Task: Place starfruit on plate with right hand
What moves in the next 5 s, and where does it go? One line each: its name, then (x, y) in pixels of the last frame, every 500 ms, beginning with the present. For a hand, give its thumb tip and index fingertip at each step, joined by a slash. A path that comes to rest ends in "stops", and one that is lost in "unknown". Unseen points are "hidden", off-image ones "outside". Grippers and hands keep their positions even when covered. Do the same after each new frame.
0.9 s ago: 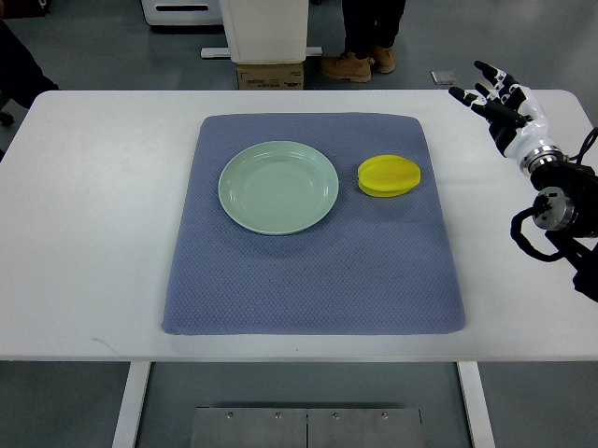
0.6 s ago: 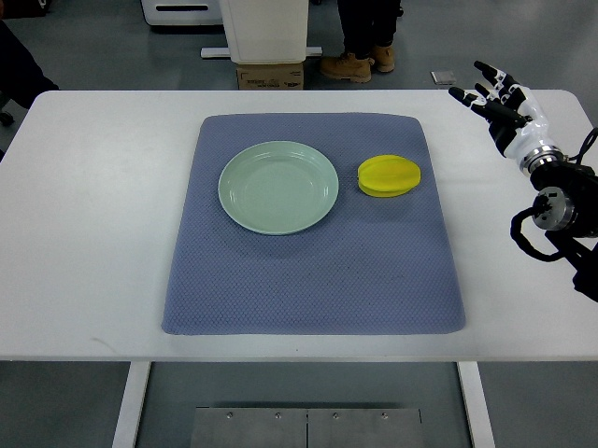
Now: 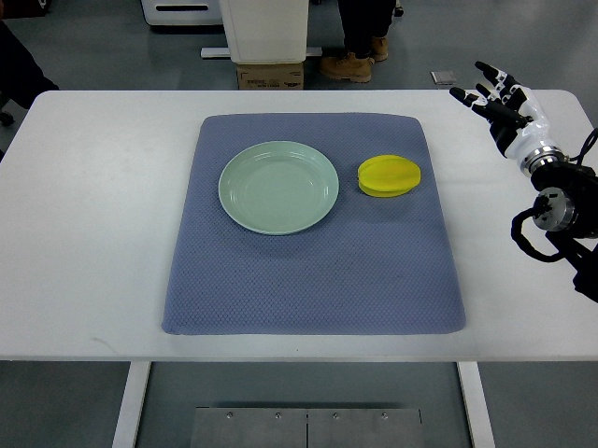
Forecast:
right robot hand: (474, 107)/(451, 91) (482, 114)/(460, 97) (479, 120)/(458, 103) (467, 125)/(447, 109) (427, 139)/(420, 106) (387, 152)/(392, 102) (375, 178)/(374, 124) (376, 193)/(371, 140) (377, 199)/(371, 147) (378, 203)/(371, 153) (376, 202)/(367, 157)

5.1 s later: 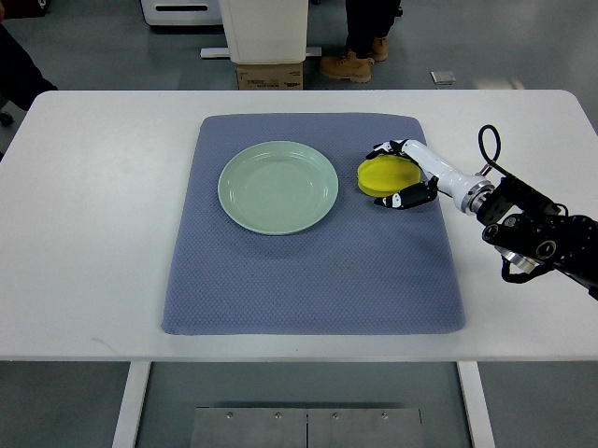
yellow starfruit: (389, 175) (387, 185) (385, 175) (395, 145) (421, 114) (348, 133) (299, 153) (302, 175) (294, 193) stops
right robot hand: (375, 202)/(366, 158) (377, 202)/(367, 165) (374, 190)/(366, 156) (382, 159)/(378, 123) (407, 127)/(408, 90) (335, 147)/(333, 110) (286, 167)/(283, 129) (292, 188)/(288, 150) (294, 200)/(290, 148) (301, 168)/(305, 114) (341, 138)/(354, 87)

